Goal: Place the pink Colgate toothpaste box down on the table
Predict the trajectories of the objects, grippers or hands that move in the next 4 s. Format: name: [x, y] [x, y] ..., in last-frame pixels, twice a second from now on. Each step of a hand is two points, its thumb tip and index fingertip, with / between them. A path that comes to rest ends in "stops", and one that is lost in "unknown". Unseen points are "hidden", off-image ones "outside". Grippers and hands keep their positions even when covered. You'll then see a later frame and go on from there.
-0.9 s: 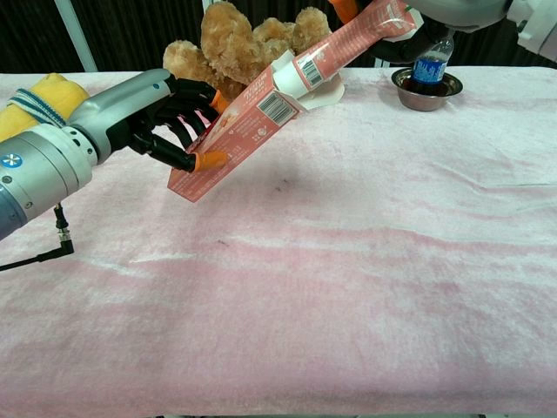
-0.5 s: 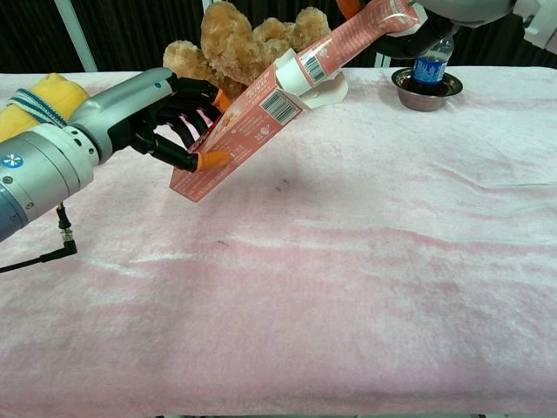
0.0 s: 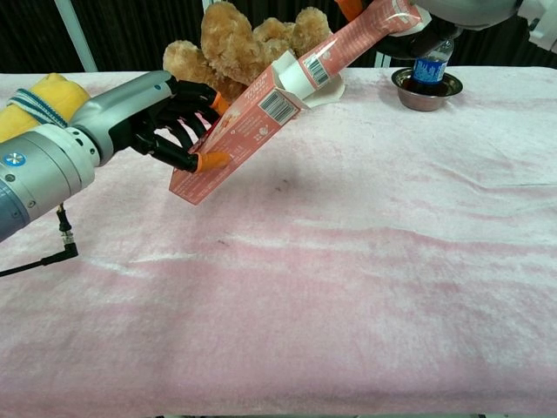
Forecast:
pink Colgate toothpaste box: [238, 138] [239, 139] [240, 138] [246, 137] [248, 119] [242, 109] [208, 132] [165, 195] [166, 195]
left robot hand: [229, 159]/[229, 110] [231, 159]/[231, 111] [231, 158]/[231, 110] [238, 158]/[238, 110] [241, 142]/[238, 93] [237, 133]/[233, 83] [201, 150]/[206, 101] [151, 190]/[172, 136] [131, 196]/[158, 104]
right robot hand: [375, 47]/[358, 22] [372, 48]/[354, 24] [371, 49]/[353, 24] [368, 52]/[353, 28] [375, 41]/[362, 10] [388, 32]/[377, 0] [411, 29]/[407, 0] [438, 47]/[447, 0] [485, 78]/[496, 0]

